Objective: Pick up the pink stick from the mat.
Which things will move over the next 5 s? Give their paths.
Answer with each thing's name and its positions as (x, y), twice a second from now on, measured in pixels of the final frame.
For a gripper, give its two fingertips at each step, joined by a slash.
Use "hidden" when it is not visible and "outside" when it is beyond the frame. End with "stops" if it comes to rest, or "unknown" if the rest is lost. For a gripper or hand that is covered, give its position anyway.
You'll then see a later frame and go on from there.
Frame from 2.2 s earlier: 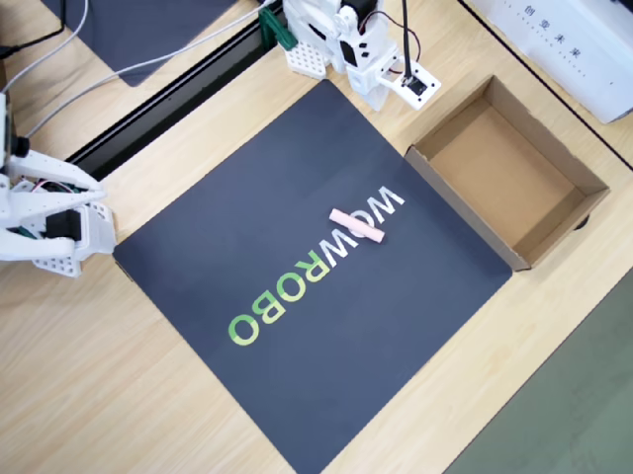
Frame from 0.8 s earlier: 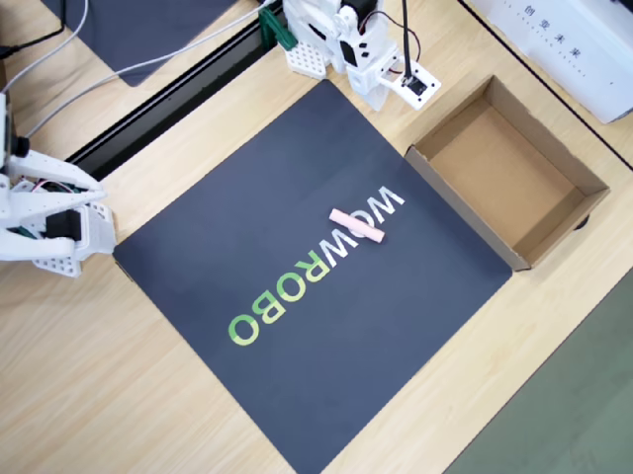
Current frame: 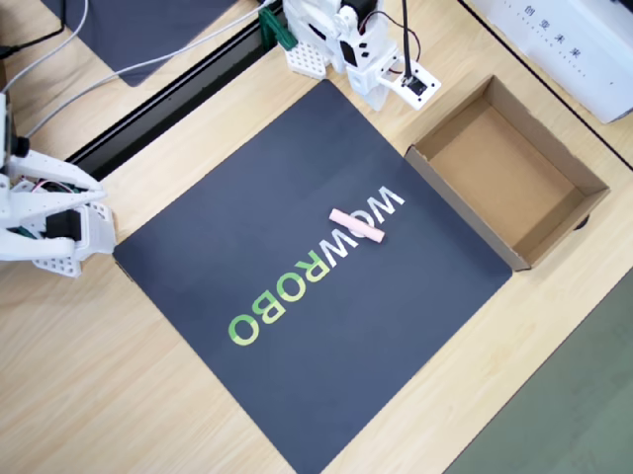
gripper: (377, 108)/(377, 108) (377, 108)/(377, 108) (377, 108)/(377, 108) (399, 121)/(399, 121) (423, 116)/(423, 116) (418, 131)/(418, 131) (387, 175)/(387, 175) (353, 202)/(353, 202) (349, 207)/(353, 203) (356, 234)/(373, 215) (359, 245)/(364, 238)

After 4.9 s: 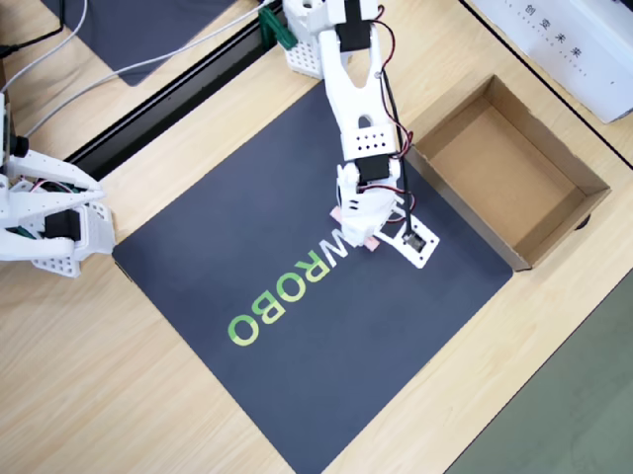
pink stick: (354, 229) (352, 230) (374, 228) (434, 188) (470, 161) (481, 151) (476, 157) (462, 169) (455, 177) (449, 183) (447, 186)
gripper: (359, 245)/(367, 235) (358, 245)/(364, 239) (381, 245)/(387, 239) (437, 204)/(446, 199) (485, 161)/(494, 156) (493, 159)/(501, 154) (489, 163)/(499, 158) (488, 164)/(524, 142) (487, 152)/(487, 152) (470, 125)/(470, 125) (440, 113)/(440, 113)

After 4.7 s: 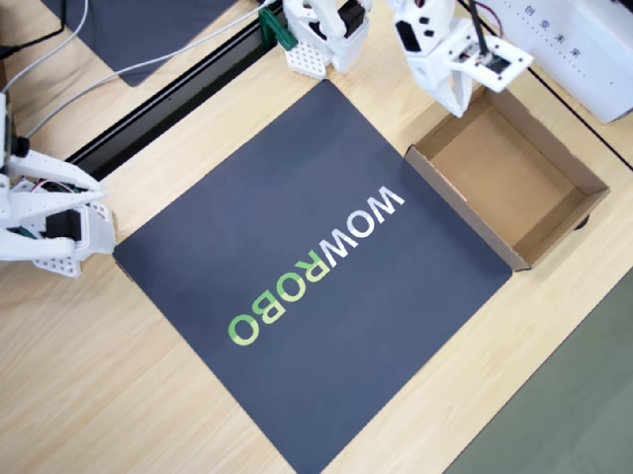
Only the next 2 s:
gripper: (462, 115)/(462, 115) (428, 112)/(428, 112) (404, 118)/(404, 118) (384, 116)/(384, 116) (375, 110)/(375, 110)

